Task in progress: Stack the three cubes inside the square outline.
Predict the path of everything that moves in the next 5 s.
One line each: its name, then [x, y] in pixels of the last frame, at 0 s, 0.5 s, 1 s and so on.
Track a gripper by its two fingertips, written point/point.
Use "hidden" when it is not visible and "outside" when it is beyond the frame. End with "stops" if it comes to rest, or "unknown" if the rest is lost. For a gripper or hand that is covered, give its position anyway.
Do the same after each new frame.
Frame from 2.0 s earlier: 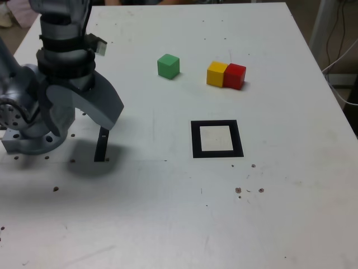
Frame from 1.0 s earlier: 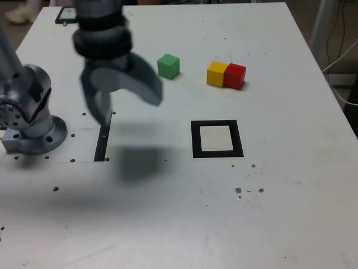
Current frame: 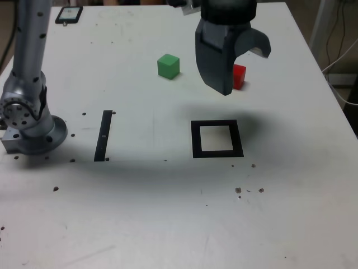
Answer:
gripper: [257, 73]/[221, 89] [247, 59]/[225, 78] [253, 68]/[237, 89] [255, 69]/[244, 92] [244, 70]/[235, 92] [243, 76]/[237, 92] [241, 79]/[236, 92] [244, 82]/[242, 89] [240, 82]/[239, 85] [241, 84]/[241, 85] [239, 73]/[239, 73]

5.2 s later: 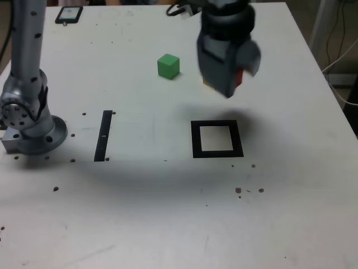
red cube: [231, 77] [204, 111] [206, 136] [209, 140] [211, 136] stops
gripper: [228, 87]/[228, 87] [196, 124]/[196, 124] [201, 147]/[201, 147] [215, 151]/[202, 151] [224, 142]/[207, 143] [245, 137]/[196, 138] [235, 108]/[185, 107] [223, 74]/[176, 62] [232, 63]/[190, 51] [237, 82]/[199, 70] [235, 88]/[203, 78]

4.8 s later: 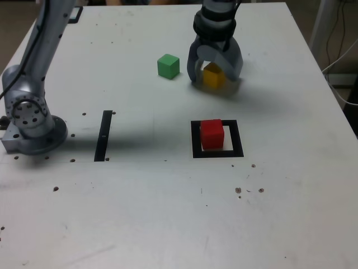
yellow cube: [214, 75] [213, 76] [211, 74] [213, 69] [201, 66] [199, 76] [207, 97] [212, 112] [212, 117] stops
gripper: [235, 87]/[202, 76] [226, 86]/[205, 80] [222, 86]/[207, 81] [220, 81]/[209, 78] [205, 80]/[195, 77] [195, 89]/[185, 87] [205, 110]/[196, 108] [210, 122]/[200, 121] [219, 131]/[205, 129] [243, 138]/[204, 131] [250, 130]/[199, 121]

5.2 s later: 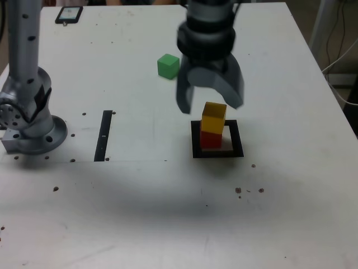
green cube: [168, 66] [168, 66] [168, 66] [168, 66] [168, 66] [168, 66] [169, 66] [172, 65] [178, 58] [187, 47] [195, 48]
gripper: [243, 111]/[191, 104] [200, 71]/[152, 60] [189, 48]/[148, 42] [191, 61]/[152, 55] [193, 66]/[158, 61] [189, 71]/[157, 66] [177, 68]/[163, 66] [175, 66]/[167, 65] [175, 57]/[171, 57] [187, 39]/[182, 39] [198, 42]/[192, 42]

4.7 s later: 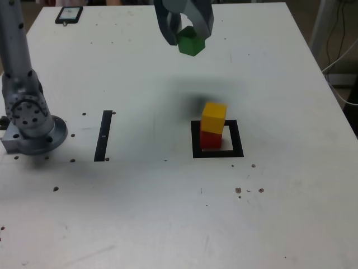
green cube: [191, 41] [198, 53] [206, 65] [213, 77] [213, 83] [214, 90] [213, 96] [211, 101] [217, 102] stops
gripper: [191, 39]/[186, 39] [202, 46]/[197, 46] [206, 62]/[200, 62] [208, 75]/[203, 76] [209, 80]/[204, 81] [208, 86]/[203, 87] [208, 95]/[201, 95] [223, 98]/[200, 101] [252, 92]/[201, 99] [246, 86]/[194, 93] [219, 62]/[163, 70]

